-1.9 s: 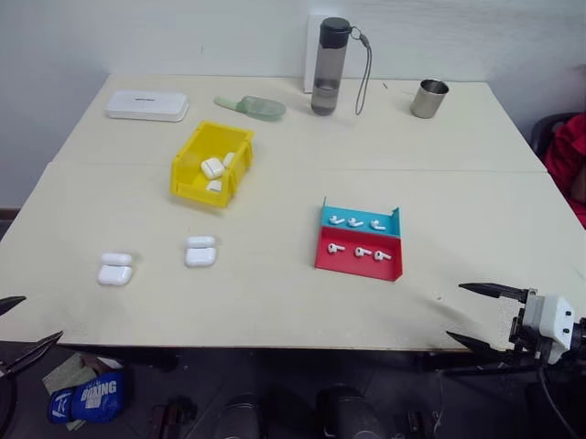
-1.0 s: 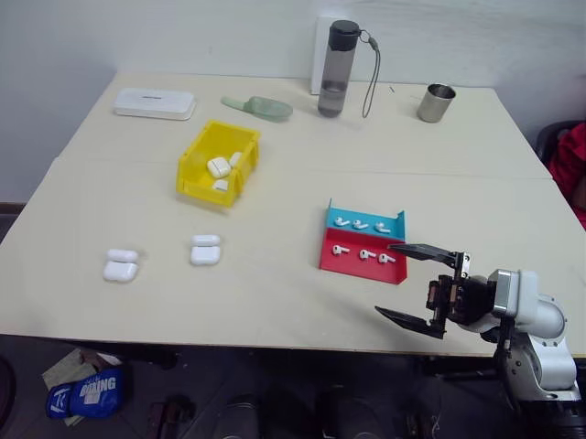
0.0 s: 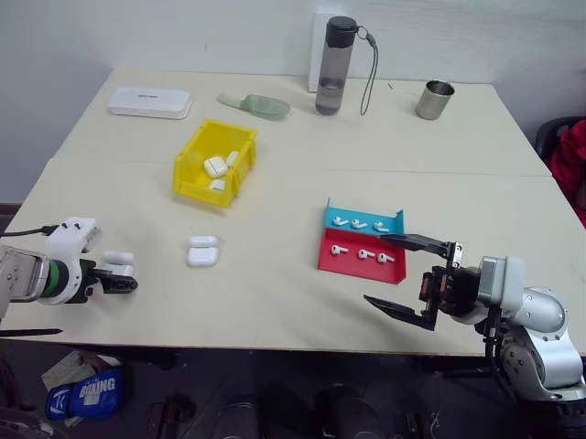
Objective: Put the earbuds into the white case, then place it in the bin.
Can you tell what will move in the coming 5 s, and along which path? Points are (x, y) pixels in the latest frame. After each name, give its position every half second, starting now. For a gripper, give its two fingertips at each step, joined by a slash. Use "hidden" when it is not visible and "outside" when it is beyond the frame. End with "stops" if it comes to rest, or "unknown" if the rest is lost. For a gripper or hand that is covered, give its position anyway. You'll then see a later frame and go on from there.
white earbud case: (118, 267) (118, 268) (119, 271) (151, 239) (233, 237) (282, 262) (284, 275) (288, 284) stops
left gripper: (128, 277)/(137, 285) (131, 269)/(145, 276) (129, 272)/(140, 281) (151, 238)/(170, 254) (228, 226)/(253, 262) (278, 244)/(300, 291) (280, 257)/(300, 304) (285, 265)/(303, 312) stops
right gripper: (379, 237)/(363, 295) (383, 243)/(370, 302) (386, 246)/(372, 305) (397, 240)/(379, 296) (433, 248)/(409, 299) (448, 263)/(425, 303) (420, 257)/(410, 286) (398, 250)/(398, 273) (386, 250)/(383, 268) stops

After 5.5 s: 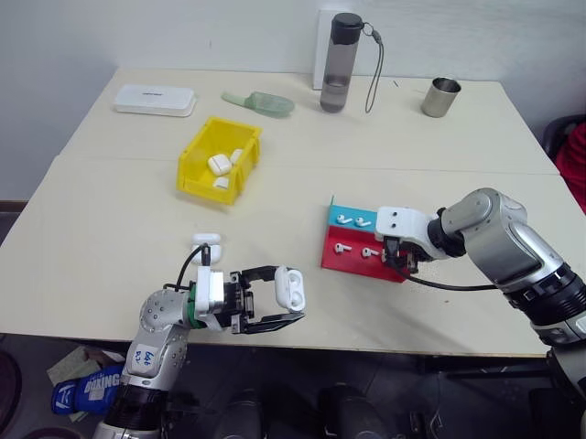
white earbud case: (289, 288) (289, 288) (288, 288) (288, 288) (287, 289) (287, 290) (287, 288) (287, 288) (287, 288) (285, 269) (287, 247)
white earbud: (369, 252) (369, 252) (368, 252) (372, 253) (372, 253) (372, 253) (372, 253) (372, 255) (372, 257) (361, 232) (317, 202)
white earbud: (388, 256) (387, 256) (390, 258) (397, 259) hidden hidden hidden hidden (399, 259) stops
left gripper: (287, 269)/(305, 315) (286, 269)/(303, 315) (286, 269)/(303, 315) (286, 269)/(303, 315) (285, 270)/(303, 316) (285, 271)/(303, 316) (285, 269)/(302, 315) (285, 269)/(302, 315) (285, 269)/(302, 314) (281, 251)/(304, 296) (282, 230)/(307, 278)
right gripper: (385, 252)/(384, 262) (384, 252)/(384, 261) (388, 255)/(388, 262) (394, 255)/(395, 265) (380, 253)/(382, 272) (373, 249)/(370, 264) (372, 249)/(369, 266) (370, 250)/(369, 265) (369, 253)/(368, 263) (353, 226)/(354, 241) (306, 191)/(305, 213)

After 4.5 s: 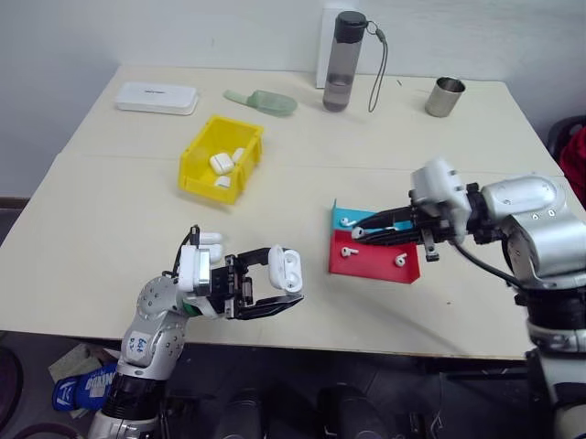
white earbud case: (285, 269) (287, 247) (290, 248) (292, 251) (294, 254) (292, 257) (293, 258) (294, 259) (291, 256) (278, 271) (281, 273)
white earbud: (361, 232) (317, 202) (297, 228) (300, 235) (303, 242) (301, 245) (300, 248) (301, 250) (297, 247) (285, 261) (286, 263)
left gripper: (281, 251)/(304, 296) (282, 230)/(307, 278) (286, 230)/(310, 281) (288, 234)/(310, 284) (290, 238)/(310, 286) (289, 240)/(309, 289) (289, 241)/(309, 290) (290, 242)/(310, 291) (286, 239)/(307, 287) (274, 253)/(294, 300) (277, 255)/(298, 300)
right gripper: (353, 226)/(354, 241) (306, 191)/(305, 213) (289, 216)/(288, 237) (294, 224)/(293, 244) (299, 231)/(298, 251) (296, 234)/(295, 254) (294, 231)/(294, 257) (294, 223)/(295, 261) (324, 216)/(323, 269) (445, 230)/(429, 272) (453, 205)/(433, 238)

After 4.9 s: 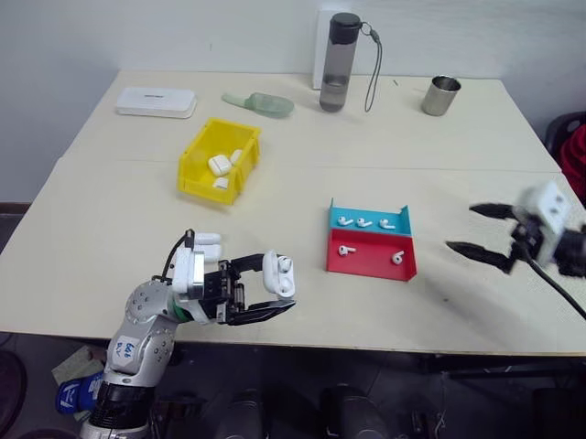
white earbud case: (279, 274) (287, 267) (290, 268) (290, 268) (290, 268) (289, 268) (289, 268) (289, 267) (288, 266) (288, 252) (292, 239)
white earbud: (285, 264) (293, 257) (296, 258) (295, 258) (294, 258) (294, 258) (294, 258) (294, 257) (292, 255) (293, 241) (297, 229)
white earbud: (386, 224) (398, 228) (393, 226) (394, 226) (395, 226) (394, 226) (393, 225) (393, 222) (395, 217) (365, 203) (318, 210)
white earbud: (397, 258) (409, 262) (403, 261) (403, 261) (404, 261) (403, 261) (401, 260) (402, 261) (403, 261) (402, 261) hidden
left gripper: (276, 256)/(296, 302) (284, 250)/(305, 294) (286, 251)/(308, 295) (285, 251)/(307, 295) (285, 251)/(307, 295) (285, 251)/(307, 295) (285, 251)/(307, 295) (284, 250)/(306, 295) (283, 248)/(305, 293) (283, 236)/(306, 279) (288, 224)/(311, 267)
right gripper: (469, 208)/(445, 242) (392, 197)/(385, 219) (397, 213)/(396, 233) (395, 215)/(394, 233) (394, 218)/(392, 232) (393, 219)/(393, 232) (391, 219)/(390, 232) (390, 217)/(389, 228) (391, 212)/(391, 222) (359, 197)/(361, 207) (314, 203)/(316, 213)

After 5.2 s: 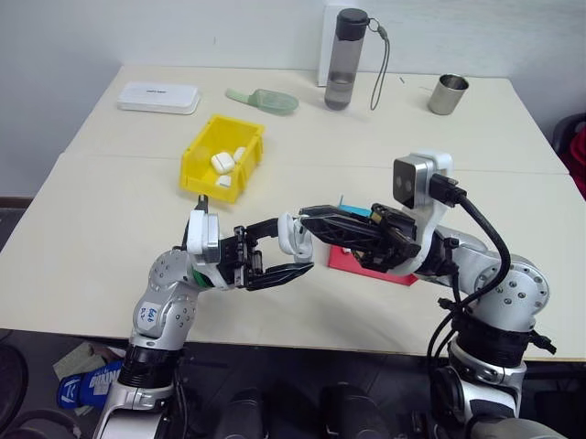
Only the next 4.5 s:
white earbud case: (295, 237) (296, 238) (295, 237) (294, 236) (298, 245) (302, 260) (298, 255) (283, 230) (202, 127) (211, 161)
white earbud: (299, 227) (300, 228) (300, 227) (299, 226) (303, 236) (308, 252) hidden hidden hidden hidden
white earbud: (301, 219) (302, 231) (302, 235) (302, 238) (305, 252) (309, 268) (311, 272) hidden hidden hidden
red and blue tray: (375, 242) (376, 243) (376, 243) (376, 243) (381, 245) stops
left gripper: (290, 221)/(314, 264) (292, 223)/(316, 265) (291, 223)/(315, 264) (290, 222)/(313, 262) (295, 231)/(312, 270) (303, 246)/(310, 282) (297, 239)/(304, 275) (277, 217)/(291, 252) (193, 125)/(221, 136) (211, 136)/(242, 156)
right gripper: (299, 212)/(300, 222) (300, 224)/(301, 236) (303, 226)/(303, 239) (305, 227)/(305, 242) (306, 231)/(309, 248) (300, 235)/(301, 242) (316, 247)/(316, 254) (377, 245)/(375, 257) (459, 194)/(414, 232) (438, 206)/(396, 242)

